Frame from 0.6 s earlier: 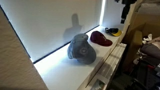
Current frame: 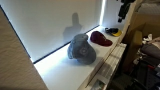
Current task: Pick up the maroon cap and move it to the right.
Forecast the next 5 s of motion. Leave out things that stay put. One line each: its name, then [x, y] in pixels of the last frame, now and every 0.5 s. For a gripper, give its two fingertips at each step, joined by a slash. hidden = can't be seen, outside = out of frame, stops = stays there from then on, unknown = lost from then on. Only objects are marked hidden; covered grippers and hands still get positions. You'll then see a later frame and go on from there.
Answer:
gripper: [122, 19]/[120, 22] outside outside outside [120, 9]/[109, 9] [120, 13]/[110, 14] [106, 19]/[97, 18] [106, 27]/[99, 26] [107, 28]/[99, 27] [107, 30]/[100, 30] [97, 30]/[90, 27]

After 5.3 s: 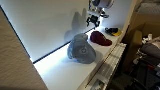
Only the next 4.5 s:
maroon cap: [100, 39] [100, 39] [100, 39] [100, 39] [100, 40] [98, 37] [101, 28] [104, 19] [107, 13] [108, 19]
gripper: [94, 30]/[88, 27] [97, 31]/[91, 28] [99, 33]/[93, 31] [99, 35]/[94, 34] [97, 35]/[95, 35] [95, 32]/[94, 32] [95, 17]/[94, 17] [105, 4]/[105, 3] [109, 8]/[109, 7] [111, 14]/[111, 14]

